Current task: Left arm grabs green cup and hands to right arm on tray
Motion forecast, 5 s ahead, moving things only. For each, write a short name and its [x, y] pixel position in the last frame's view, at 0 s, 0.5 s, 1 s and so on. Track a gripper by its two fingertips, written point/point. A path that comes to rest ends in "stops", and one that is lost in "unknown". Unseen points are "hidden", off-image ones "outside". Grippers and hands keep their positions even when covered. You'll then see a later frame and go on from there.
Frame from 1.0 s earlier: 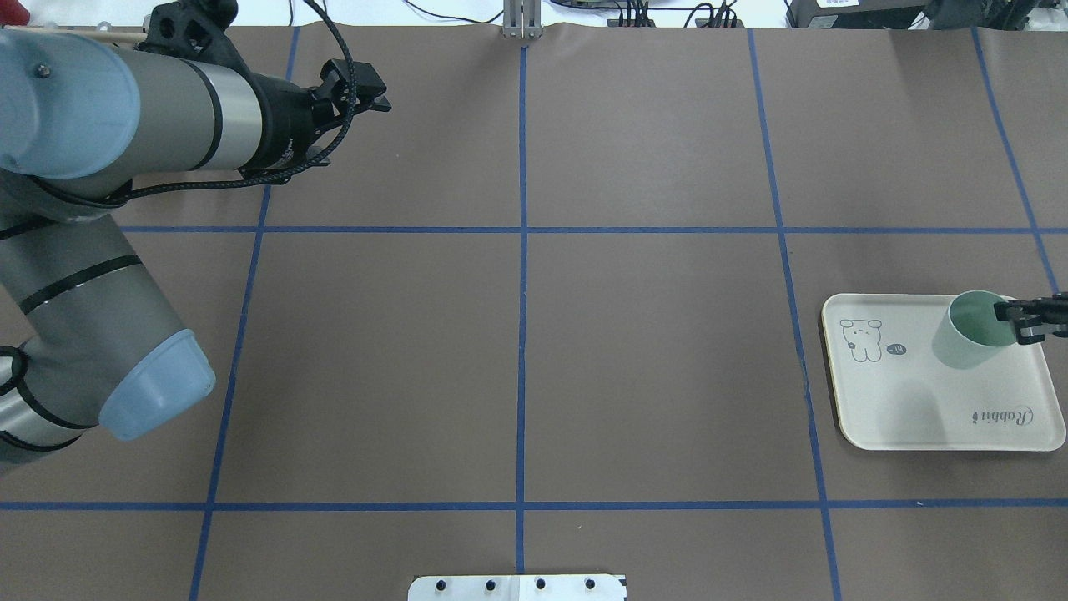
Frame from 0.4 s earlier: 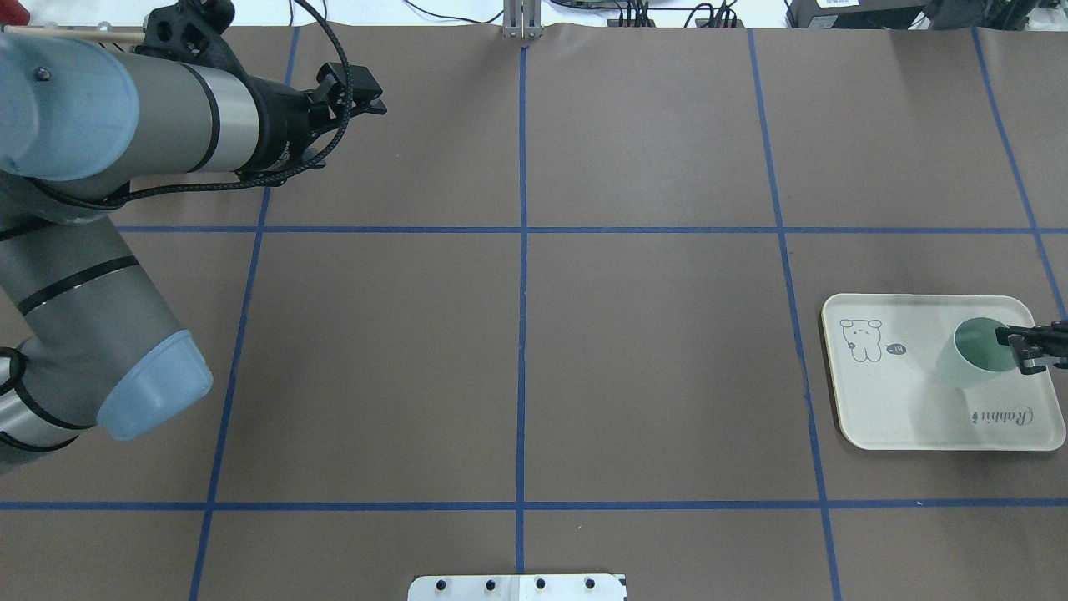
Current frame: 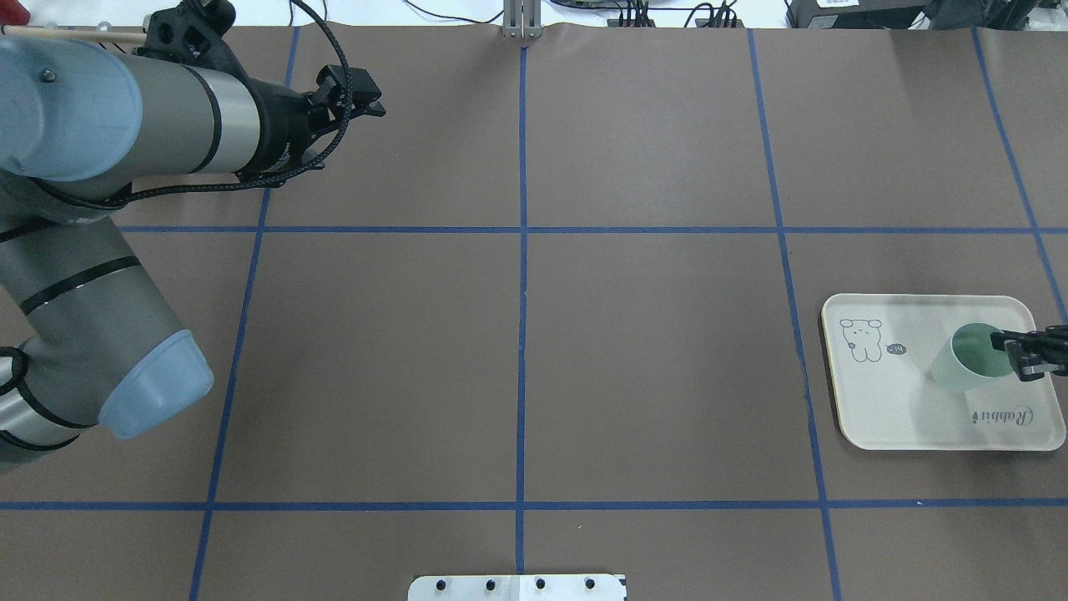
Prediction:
robot's left gripper: [322, 157]/[377, 110] [320, 160]/[375, 112] [318, 161]/[373, 114] [311, 158]/[366, 110] [216, 147]/[281, 120] [59, 156]/[135, 152] outside/[6, 182] outside outside outside outside
robot's right gripper: [995, 340]/[998, 339] [980, 340]/[990, 335] [965, 349]/[1008, 329] [981, 334]/[1033, 309] [1045, 279]/outside [1061, 273]/outside outside outside outside outside outside

